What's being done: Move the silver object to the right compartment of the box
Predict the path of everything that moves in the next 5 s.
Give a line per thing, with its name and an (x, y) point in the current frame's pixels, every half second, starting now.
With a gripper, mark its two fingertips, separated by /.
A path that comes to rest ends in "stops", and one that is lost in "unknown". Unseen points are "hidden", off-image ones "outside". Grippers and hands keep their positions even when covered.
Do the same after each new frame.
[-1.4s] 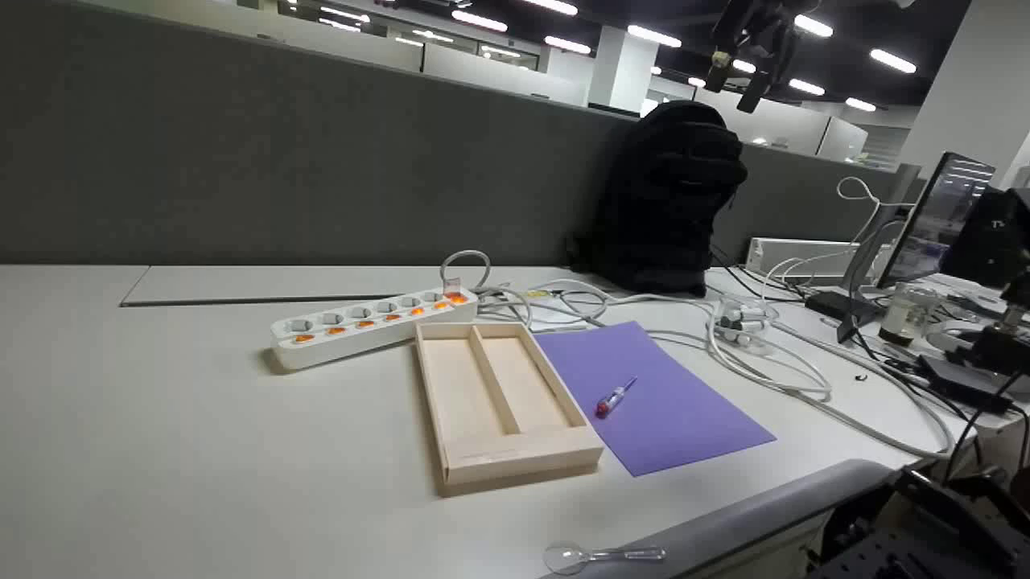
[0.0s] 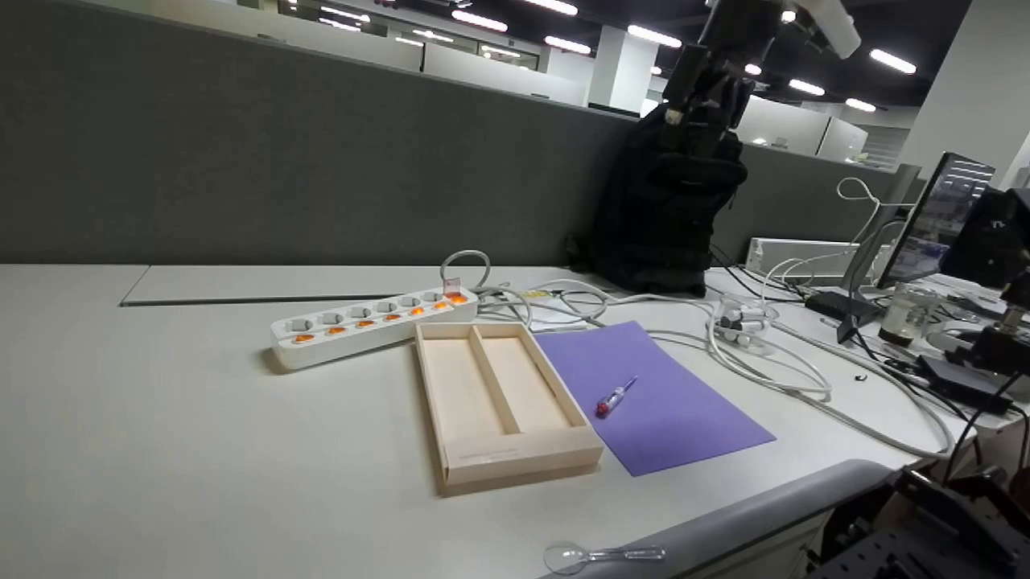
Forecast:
gripper: (701, 155)/(669, 145) (660, 233)/(625, 233) (678, 319)/(642, 331) (674, 319)/(635, 332) (675, 329)/(624, 340) (691, 365)/(631, 369) (662, 407)/(596, 400) (645, 407)/(581, 389) (658, 399)/(596, 382) (659, 401)/(598, 386) (664, 407)/(610, 396)

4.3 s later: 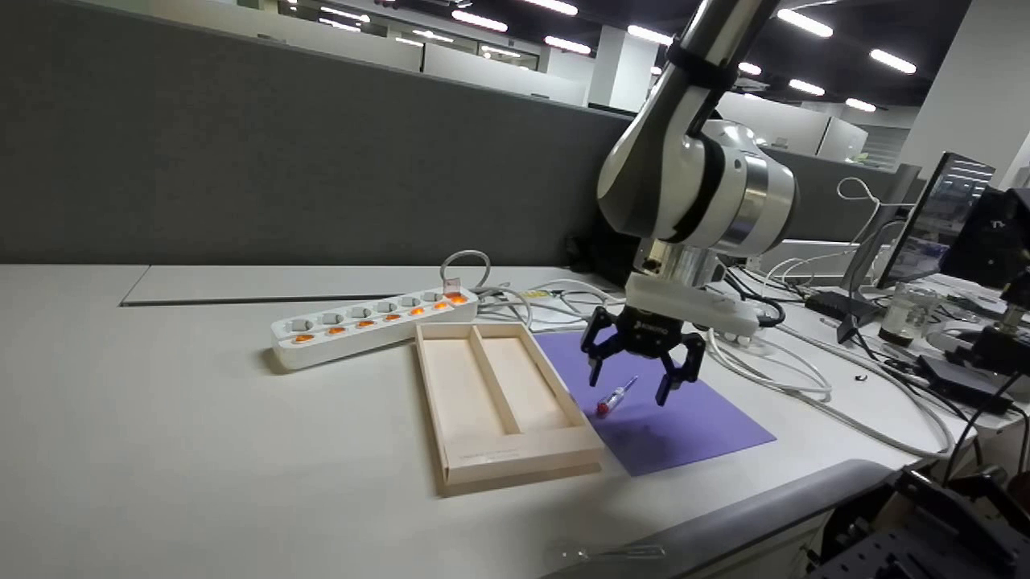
small silver screwdriver with red cap: (613, 399) (616, 398) (620, 397) (623, 396) (621, 394) (621, 394) (618, 394) (615, 394) (601, 396) (584, 398) (566, 400)
gripper: (658, 400)/(597, 384) (665, 406)/(605, 393) (647, 403)/(613, 396) (642, 398)/(617, 393) (662, 391)/(608, 379) (666, 395)/(615, 386) (638, 396)/(617, 392) (626, 394)/(616, 392) (571, 360)/(560, 358) (549, 357)/(538, 356) (563, 390)/(551, 390)

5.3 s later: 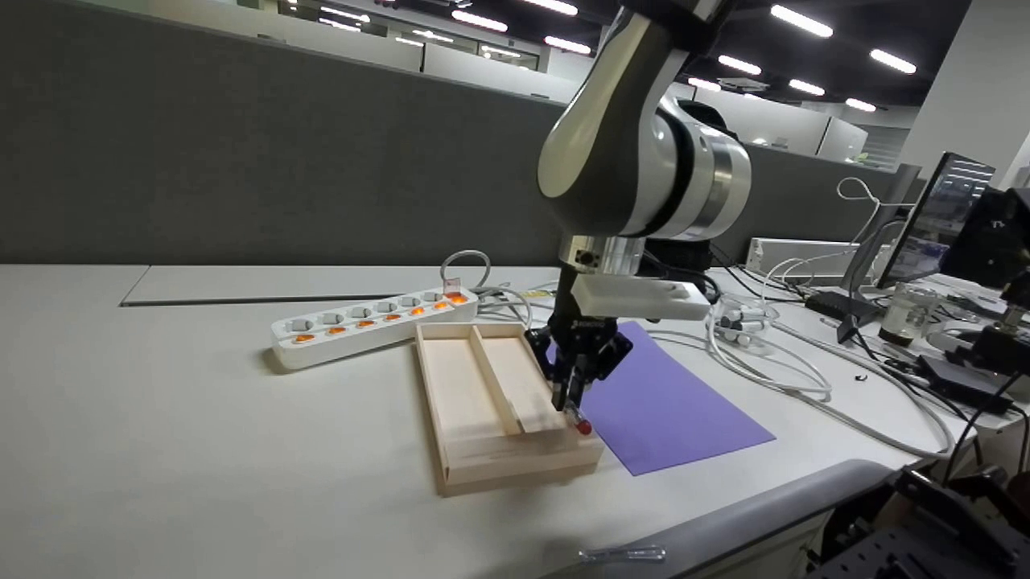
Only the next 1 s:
gripper: (571, 405)/(559, 405) (577, 414)/(566, 415) (592, 410)/(555, 411)

